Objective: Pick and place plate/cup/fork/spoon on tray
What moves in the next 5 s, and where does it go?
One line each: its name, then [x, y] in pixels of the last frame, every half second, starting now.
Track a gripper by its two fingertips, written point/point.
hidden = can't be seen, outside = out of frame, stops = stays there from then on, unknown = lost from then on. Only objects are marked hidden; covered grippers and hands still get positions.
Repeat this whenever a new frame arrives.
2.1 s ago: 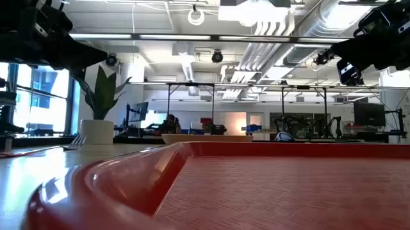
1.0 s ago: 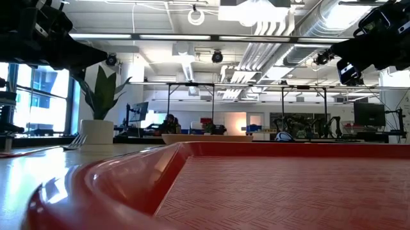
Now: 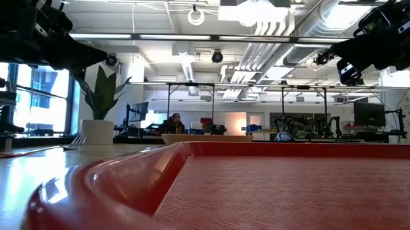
robot's left gripper: [108, 57]/[108, 57] [108, 57]/[108, 57] [108, 57]/[108, 57] [111, 47]/[111, 47] [112, 46]/[112, 46] [111, 46]/[111, 46] [128, 50]/[128, 50] [139, 62]/[141, 59] [154, 88]/[160, 80] [174, 105]/[183, 99] [171, 132]/[182, 130]
robot's right gripper: [333, 49]/[333, 49] [333, 49]/[333, 49] [333, 49]/[333, 49] [332, 41]/[332, 41] [319, 77]/[319, 77] [314, 68]/[314, 68] [276, 71]/[276, 71] [257, 99]/[265, 103] [249, 84]/[261, 90] [271, 80]/[283, 81] [277, 83]/[289, 84]

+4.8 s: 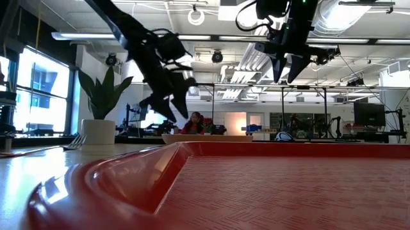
beige plate: [207, 139] [207, 139] [207, 139] [207, 139] [242, 114] [285, 84] [329, 65] [342, 101] [344, 122] [346, 145] [349, 151]
robot's left gripper: [175, 123]/[186, 120] [168, 126]/[178, 124] [161, 133]/[171, 132] [167, 147]/[173, 146] [183, 134]/[183, 134] [228, 92]/[228, 92] [260, 89]/[260, 89] [276, 109]/[276, 108] [282, 139]/[282, 138] [286, 138]/[295, 129] [306, 100]/[315, 84]
robot's right gripper: [276, 82]/[288, 83] [277, 83]/[289, 83] [282, 81]/[294, 81] [296, 80]/[308, 80] [306, 80]/[313, 79] [308, 57]/[315, 57] [312, 52]/[317, 52] [307, 48]/[309, 49] [291, 41]/[292, 41] [285, 34]/[285, 35] [286, 34]/[286, 34]

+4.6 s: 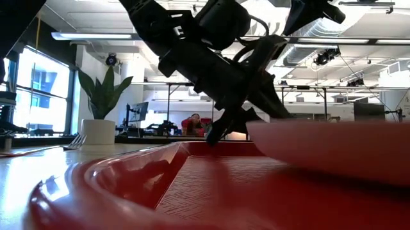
beige plate: [346, 150] [350, 151] [354, 153] stops
robot's left gripper: [286, 137]/[297, 126] [300, 105]/[309, 90] [247, 114]/[255, 105] [221, 90]/[227, 84] [160, 68]/[164, 65] [93, 39]/[93, 32] [63, 43]/[57, 38] outside outside outside outside
robot's right gripper: [285, 35]/[285, 35] [286, 34]/[286, 34] [296, 38]/[296, 38] [313, 53]/[313, 53] [299, 50]/[299, 50] [290, 49]/[291, 49] [287, 37]/[287, 37] [247, 24]/[247, 24] [213, 25]/[214, 26] [213, 27]/[218, 33] [224, 37]/[229, 42]

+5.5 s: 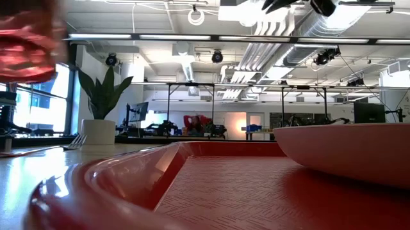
red faceted cup: [28, 36] [160, 35] [214, 70] [220, 98] [222, 104] [223, 108] [224, 112] stops
robot's left gripper: [43, 32]/[42, 31] [176, 34]/[176, 33] [209, 74]/[210, 74] [207, 94]/[207, 94] [205, 98]/[206, 98] [206, 103]/[211, 100] [219, 90]/[227, 83] [225, 67]/[233, 60] [217, 55]/[225, 48] [162, 54]/[167, 51] [94, 103]/[99, 103]
robot's right gripper: [264, 11]/[266, 13] [295, 33]/[297, 34] [322, 37]/[324, 38] [332, 46]/[334, 46] [333, 45]/[334, 45] [333, 45]/[335, 46] [335, 46]/[337, 46] [333, 45]/[334, 45] [320, 42]/[322, 42] [319, 41]/[320, 41] [312, 38]/[313, 38]

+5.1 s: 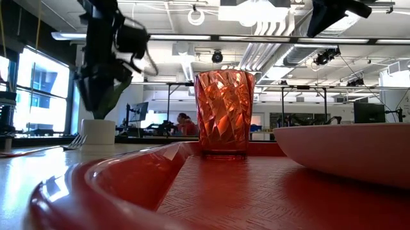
metal fork with red handle: [45, 149] [45, 149] [45, 149] [44, 149] [42, 147] [47, 143] [141, 76] [193, 24] [210, 22] [222, 21] [233, 20]
robot's left gripper: [87, 110]/[92, 110] [90, 128]/[102, 126] [68, 140]/[80, 139] [77, 144]/[86, 142] [78, 144]/[82, 143] [87, 138]/[87, 138] [158, 62]/[158, 62] [186, 23]/[186, 23] [209, 12]/[209, 12] [218, 21]/[218, 21] [219, 20]/[219, 20]
robot's right gripper: [308, 36]/[310, 37] [291, 30]/[293, 31] [285, 41]/[287, 41] [282, 44]/[284, 45] [280, 43]/[282, 44] [284, 49]/[286, 50] [258, 37]/[259, 38] [227, 9]/[233, 19] outside/[225, 10] [229, 14]/[233, 22] [220, 18]/[224, 25]

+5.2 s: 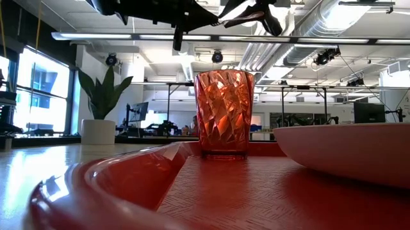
metal fork with red handle: [238, 20] [238, 20] [260, 20] [305, 39] [356, 70] [394, 106] hidden hidden hidden hidden hidden
robot's left gripper: [218, 20]/[218, 20] [219, 19]/[219, 19] [210, 29]/[211, 25] [194, 25]/[196, 17] [186, 39]/[189, 32] [185, 43]/[188, 36] [184, 45]/[187, 38] stops
robot's right gripper: [221, 18]/[225, 26] [223, 22]/[224, 23] [242, 25]/[242, 25] [297, 37]/[297, 37] [376, 33]/[376, 33] outside outside outside outside outside outside

